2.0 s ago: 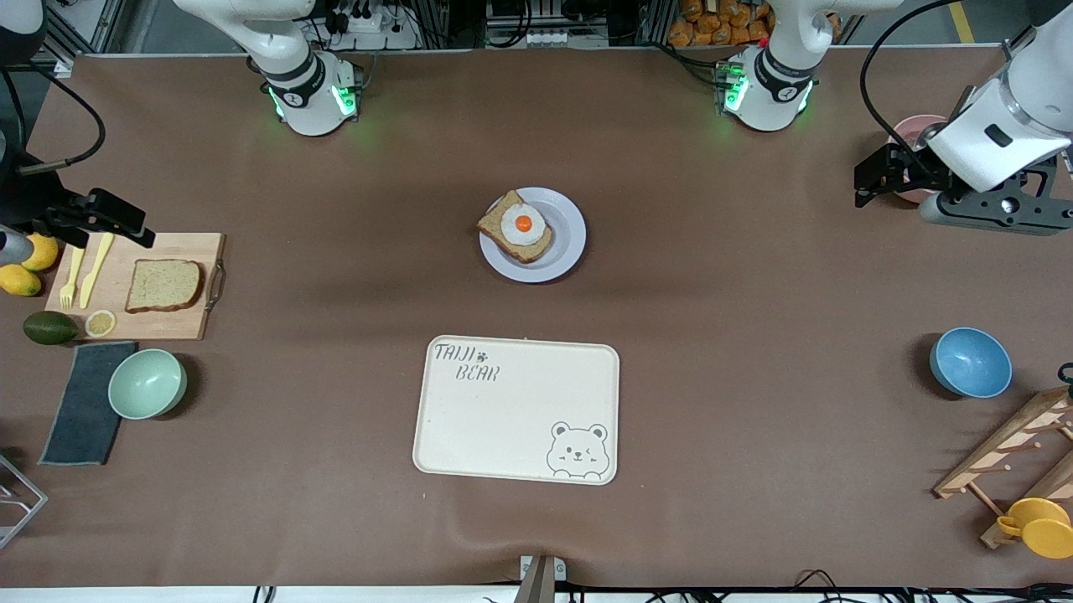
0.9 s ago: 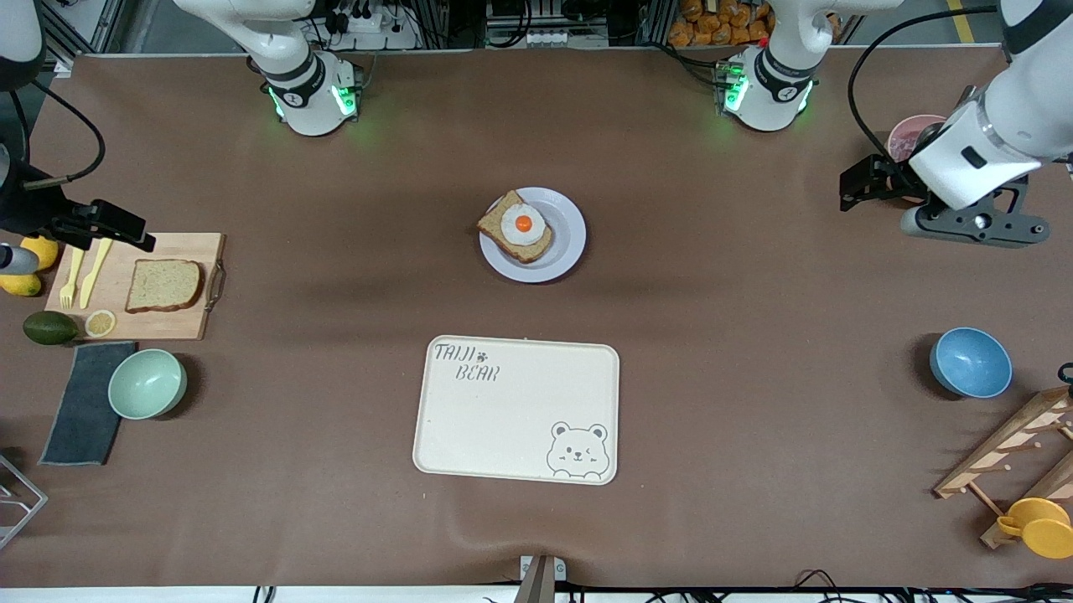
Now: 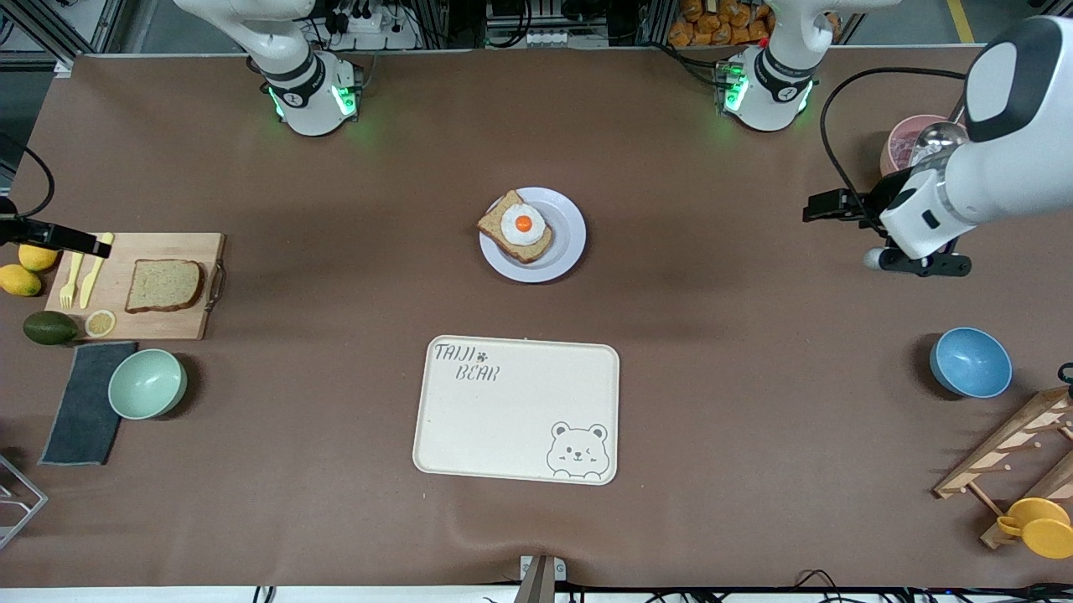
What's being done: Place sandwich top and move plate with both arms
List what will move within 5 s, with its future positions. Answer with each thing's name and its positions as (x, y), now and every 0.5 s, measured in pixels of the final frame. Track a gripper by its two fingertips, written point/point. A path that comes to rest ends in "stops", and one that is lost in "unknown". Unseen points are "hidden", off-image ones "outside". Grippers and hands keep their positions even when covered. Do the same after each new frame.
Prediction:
plain bread slice: (164, 285) (164, 285) (164, 285) (164, 285) (164, 285) (164, 285) (164, 285) (164, 289) (185, 299) (271, 303) (357, 307)
robot's left gripper: (804, 216)/(855, 222) (757, 218)/(798, 227) (753, 223)/(786, 235) (743, 228)/(771, 241) (738, 231)/(764, 243) (728, 235)/(751, 247) (717, 248)/(735, 259) (688, 251)/(710, 262) (676, 251)/(699, 261) stops
robot's right gripper: (58, 244)/(106, 252) (63, 262)/(105, 264) (82, 277)/(113, 273) (107, 289)/(132, 284) (117, 288)/(138, 283) (122, 287)/(136, 284) (134, 290)/(141, 288) (132, 294)/(135, 293) (146, 301)/(148, 300) (223, 313)/(224, 313) (320, 311)/(323, 311)

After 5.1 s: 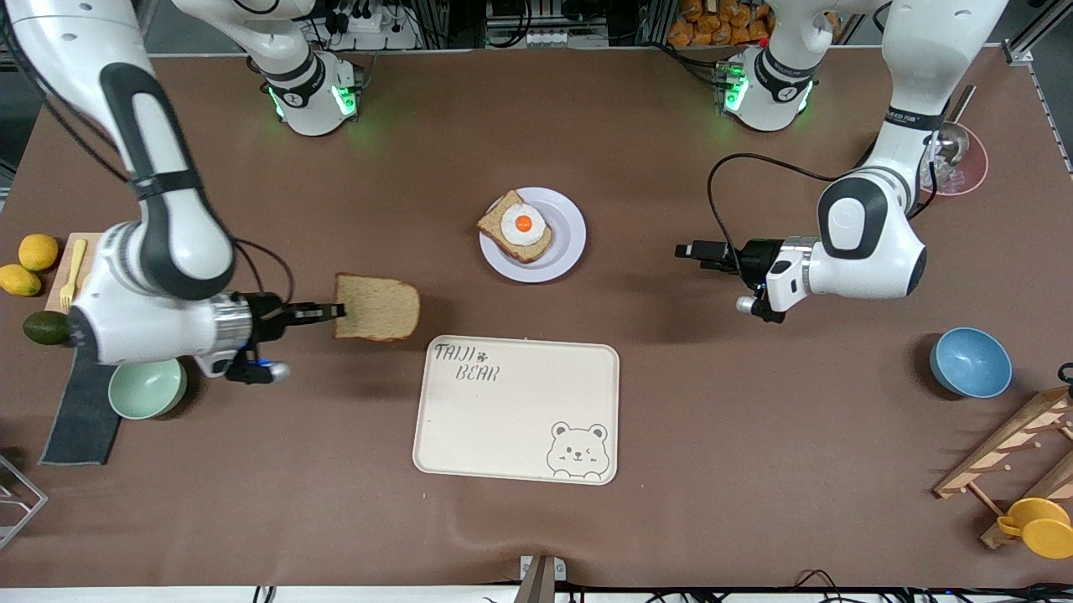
plain bread slice: (376, 308) (463, 273) (517, 232) (525, 223) (529, 223) (530, 225) (530, 226) (530, 226) (530, 226) (530, 228) (531, 239)
robot's left gripper: (676, 252)/(699, 262) (675, 252)/(699, 262) (674, 253)/(698, 263) (666, 254)/(689, 262) (615, 252)/(640, 260) (590, 247)/(615, 253) (567, 237)/(594, 243) (563, 233)/(590, 238) (557, 232)/(583, 236) (561, 233)/(568, 234) (564, 237)/(566, 237)
robot's right gripper: (344, 309)/(347, 308) (447, 279)/(449, 278) (485, 234)/(488, 233) (496, 224)/(498, 223) (497, 224)/(503, 223) (468, 231)/(502, 229) (400, 252)/(440, 255) (276, 278)/(319, 289) (166, 275)/(220, 278) (82, 217)/(144, 218) (76, 212)/(143, 216)

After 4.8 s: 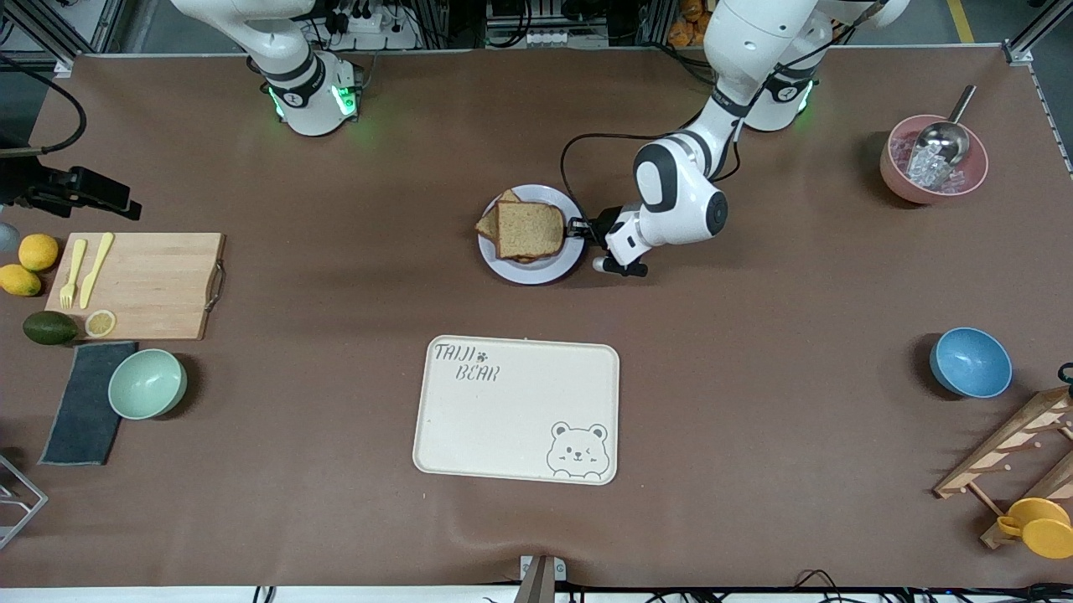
plain bread slice: (530, 231) (534, 250) (535, 263) (523, 289) (508, 344) (503, 386) (499, 397) stops
white round plate: (531, 235) (535, 248) (535, 261) (525, 287) (512, 340) (510, 381) (505, 390) stops
bread slice with fried egg: (515, 228) (519, 242) (518, 254) (504, 282) (491, 337) (488, 377) (483, 385) stops
robot's left gripper: (562, 233)/(564, 234) (568, 246)/(571, 247) (567, 254)/(569, 255) (556, 280)/(559, 280) (543, 331)/(545, 331) (540, 369)/(542, 369) (536, 378)/(544, 378) (532, 389)/(561, 387) (554, 394)/(585, 393) (645, 379)/(683, 387) (747, 315)/(793, 323)

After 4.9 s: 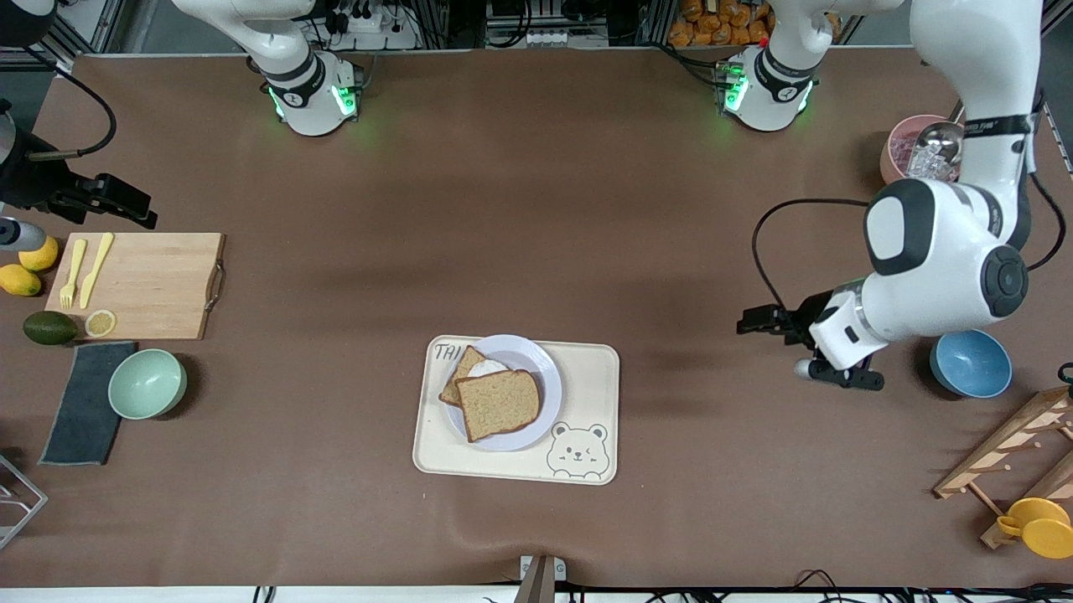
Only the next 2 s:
robot's left gripper: (739, 329)/(783, 338) (778, 275)/(831, 279) (823, 245)/(881, 248) (836, 231)/(899, 235) (847, 212)/(912, 216)

